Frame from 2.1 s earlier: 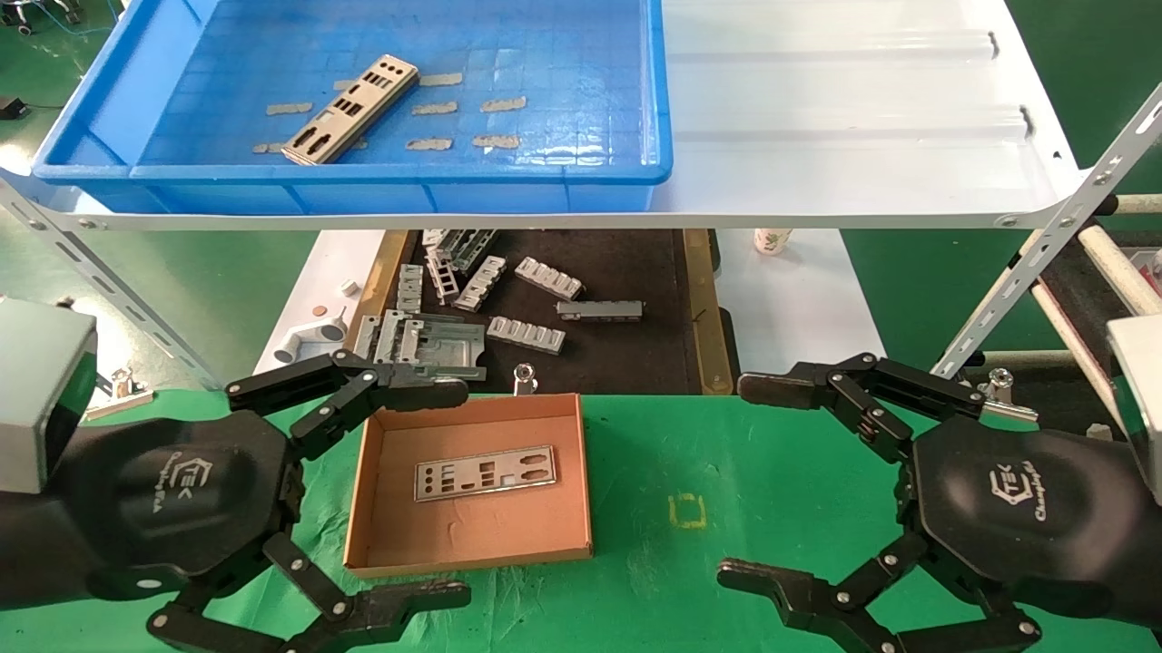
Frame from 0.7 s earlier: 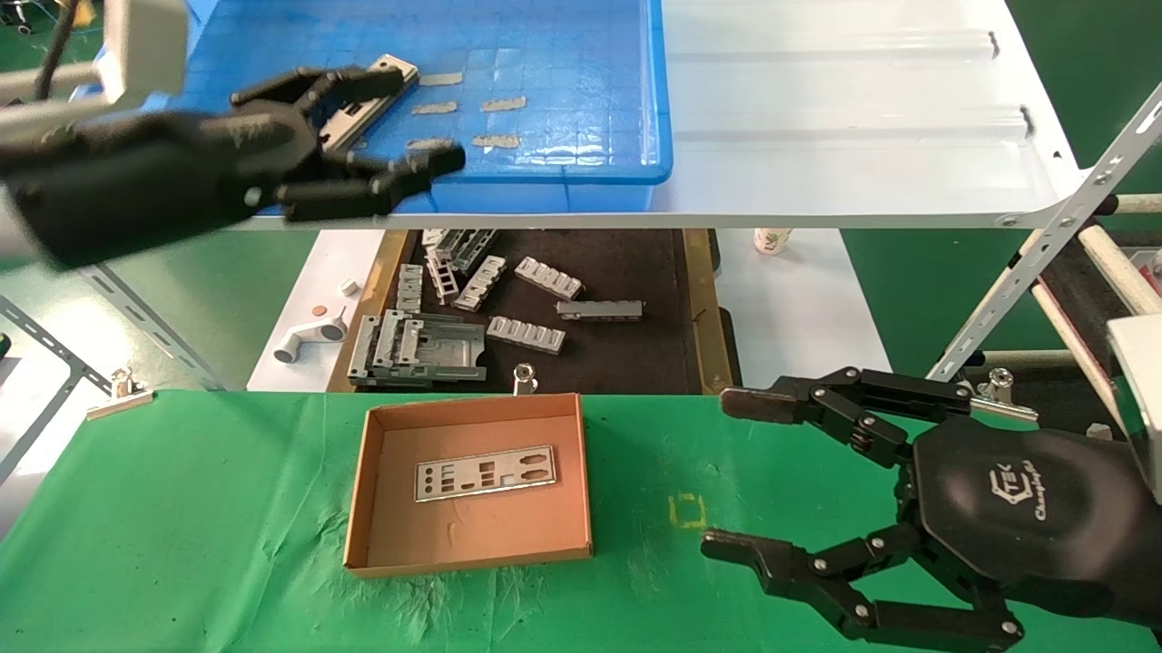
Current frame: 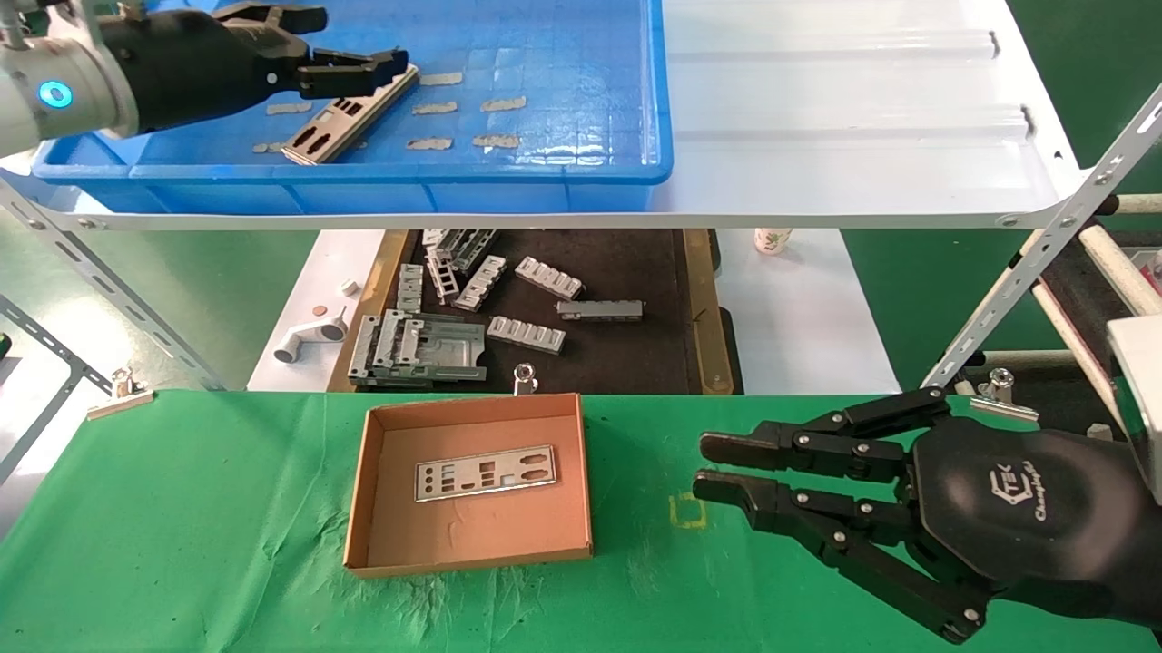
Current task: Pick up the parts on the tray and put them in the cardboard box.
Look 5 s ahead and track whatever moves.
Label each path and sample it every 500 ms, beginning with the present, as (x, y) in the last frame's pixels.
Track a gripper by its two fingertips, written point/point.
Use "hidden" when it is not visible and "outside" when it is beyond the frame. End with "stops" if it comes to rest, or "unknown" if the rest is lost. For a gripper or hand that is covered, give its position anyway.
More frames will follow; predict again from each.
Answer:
left gripper: (327, 18)/(407, 62) (329, 56)/(407, 98) (340, 65)/(408, 102) (353, 73)/(410, 103) (358, 66)/(401, 88) (357, 59)/(399, 81) (361, 69)/(403, 91) (354, 71)/(405, 96) (341, 63)/(405, 96) (358, 71)/(403, 94) (360, 61)/(399, 82)

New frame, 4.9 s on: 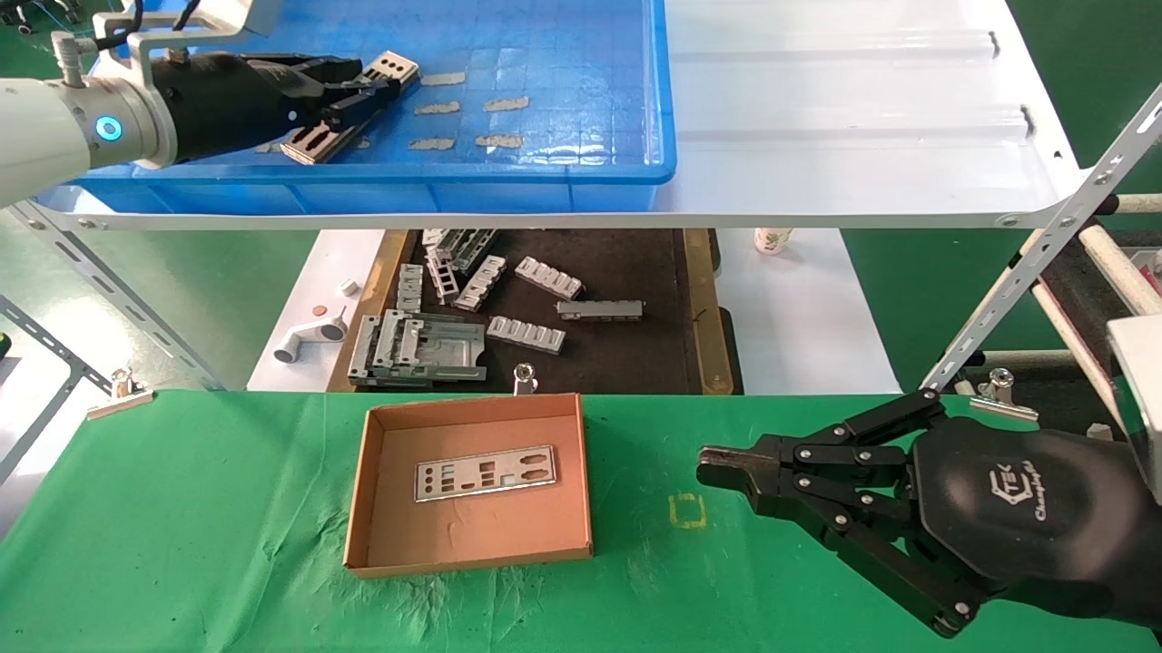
metal I/O shield plate: (349, 102) (343, 74) (352, 22) (474, 200) (494, 422) (477, 471) stops
left gripper: (361, 67)/(399, 89) (356, 34)/(396, 56) (403, 0)/(441, 5) (488, 157)/(496, 231) (509, 384)/(507, 459) (513, 445)/(513, 494) (512, 438)/(515, 483) (515, 434)/(519, 478) (517, 435)/(521, 481) (513, 421)/(520, 483) (513, 391)/(524, 478)

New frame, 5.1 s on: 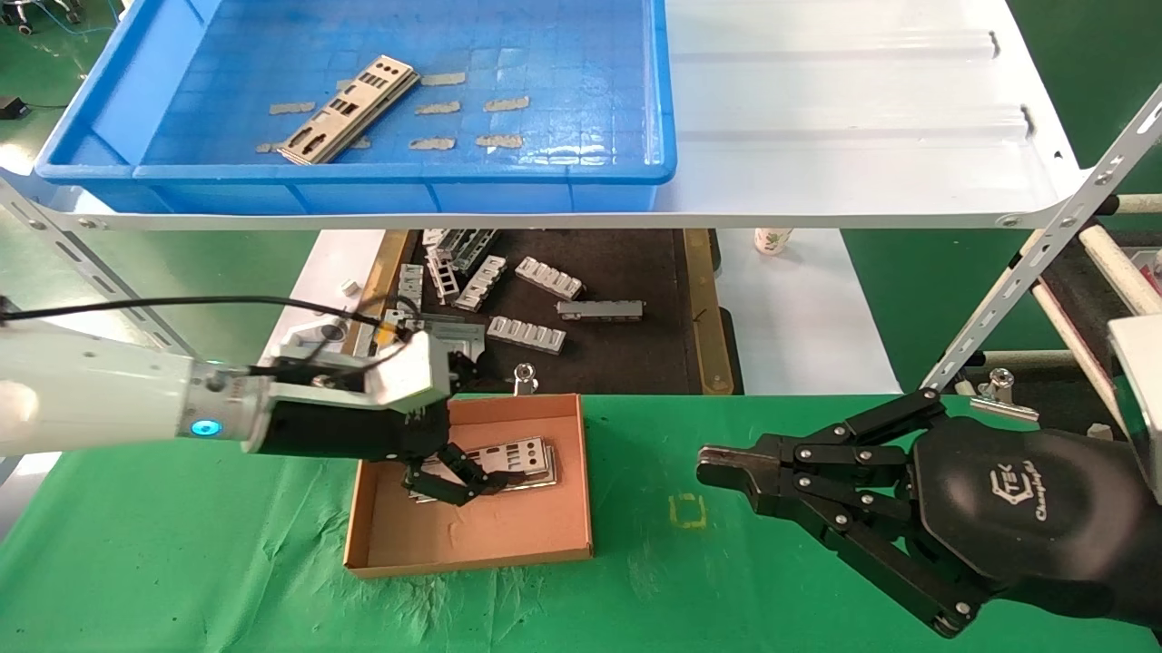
left gripper: (514, 385)/(525, 477) (515, 358)/(535, 468) (509, 344)/(536, 463) (492, 354)/(512, 495) (472, 374)/(480, 554) (463, 398)/(464, 613) (465, 393)/(467, 599) stops
right gripper: (699, 457)/(697, 473) (701, 444)/(695, 485) (714, 418)/(698, 522) (729, 397)/(709, 555) (741, 386)/(719, 573) stops

